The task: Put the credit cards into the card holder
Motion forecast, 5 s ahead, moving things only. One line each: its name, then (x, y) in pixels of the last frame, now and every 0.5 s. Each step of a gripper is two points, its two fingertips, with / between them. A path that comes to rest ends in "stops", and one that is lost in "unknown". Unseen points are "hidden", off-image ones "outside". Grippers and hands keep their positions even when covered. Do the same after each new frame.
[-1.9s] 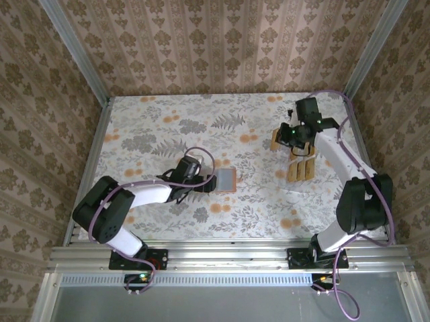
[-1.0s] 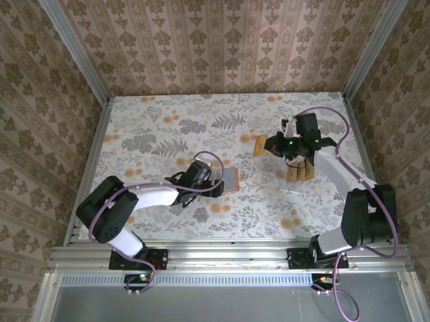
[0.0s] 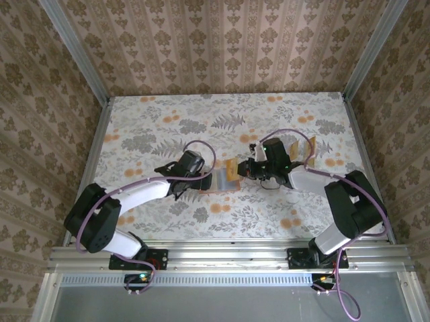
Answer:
gold credit card: (232, 169) (228, 171) (225, 173) (224, 175) (222, 177) stops
robot's right gripper: (236, 170)/(236, 170) (232, 173)/(232, 173) (229, 175)/(229, 175) (227, 177)/(227, 177) (225, 179)/(225, 179) (225, 180)/(225, 180) (226, 180)/(226, 180) (226, 181)/(226, 181) (224, 181)/(224, 181) (222, 180)/(223, 181) (220, 177)/(226, 179)

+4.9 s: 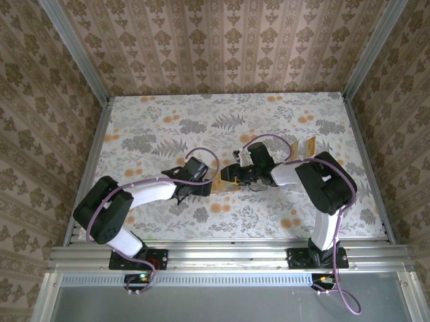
gold credit card: (220, 180) (224, 178) (224, 178) (224, 178) (223, 179) (219, 180) (215, 181) (212, 182) stops
robot's left gripper: (183, 181)/(205, 186) (178, 182)/(201, 184) (176, 181)/(198, 183) (176, 183)/(198, 185) (176, 183)/(198, 185) (177, 183)/(199, 185) (177, 182)/(199, 185) (177, 182)/(199, 185) (176, 181)/(198, 184) (170, 181)/(193, 182) (171, 181)/(194, 182)
robot's right gripper: (220, 177)/(226, 179) (223, 177)/(230, 179) (227, 171)/(233, 172) (235, 175)/(236, 175) (230, 177)/(230, 177) (226, 179)/(227, 179) (223, 178)/(224, 178) (219, 179)/(219, 179) stops

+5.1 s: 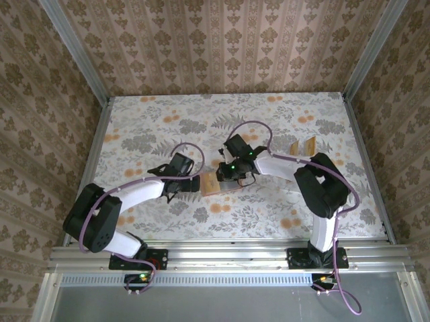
robot's left gripper: (171, 181)/(194, 182) (178, 182)/(201, 183) (182, 182)/(205, 183) (188, 179)/(211, 182) (193, 179)/(215, 183) (193, 179)/(215, 182) (193, 179)/(216, 183) (201, 177)/(223, 182) (200, 178)/(222, 185) stops
robot's right gripper: (219, 178)/(220, 178) (227, 167)/(233, 167) (224, 173)/(231, 172) (220, 175)/(227, 175) (221, 173)/(228, 173) (225, 169)/(231, 169) (222, 173)/(228, 173) (221, 173)/(228, 173) (221, 173)/(228, 173) (226, 166)/(234, 166) (224, 173)/(232, 174)

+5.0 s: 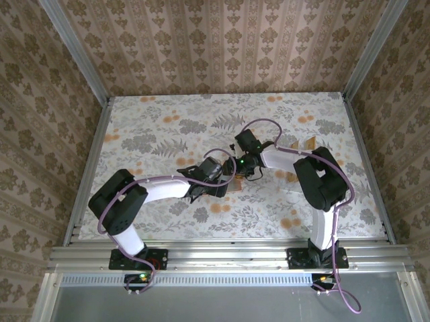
robot's left gripper: (200, 179)/(221, 186) (200, 179)/(221, 186) (200, 180)/(221, 186) (200, 180)/(221, 186) (200, 180)/(221, 186) (199, 179)/(220, 186) (198, 176)/(220, 182) (176, 171)/(200, 173) (170, 176)/(193, 177) (171, 179)/(193, 179) (184, 172)/(206, 174)
robot's right gripper: (224, 173)/(232, 174) (225, 173)/(233, 174) (222, 174)/(230, 175) (227, 178)/(235, 179) (227, 177)/(236, 179) (223, 174)/(232, 176) (222, 174)/(229, 176) (213, 176)/(221, 178) (203, 180)/(211, 181) (202, 174)/(210, 175) (232, 148)/(241, 150)

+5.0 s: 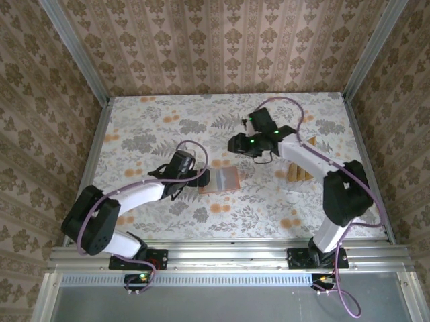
gold credit card: (301, 170) (301, 170) (301, 170) (300, 170) (300, 170) (298, 155) (271, 151) (239, 164) (227, 171) (228, 175) (228, 176)
robot's right gripper: (229, 149)/(238, 151) (283, 148)/(292, 150) (302, 158)/(308, 159) (303, 169)/(308, 169) (302, 169)/(302, 169) (302, 162)/(302, 162) (286, 147)/(286, 147) (243, 165)/(243, 165) (231, 170)/(231, 170) (232, 175)/(232, 175) (232, 175)/(232, 175)

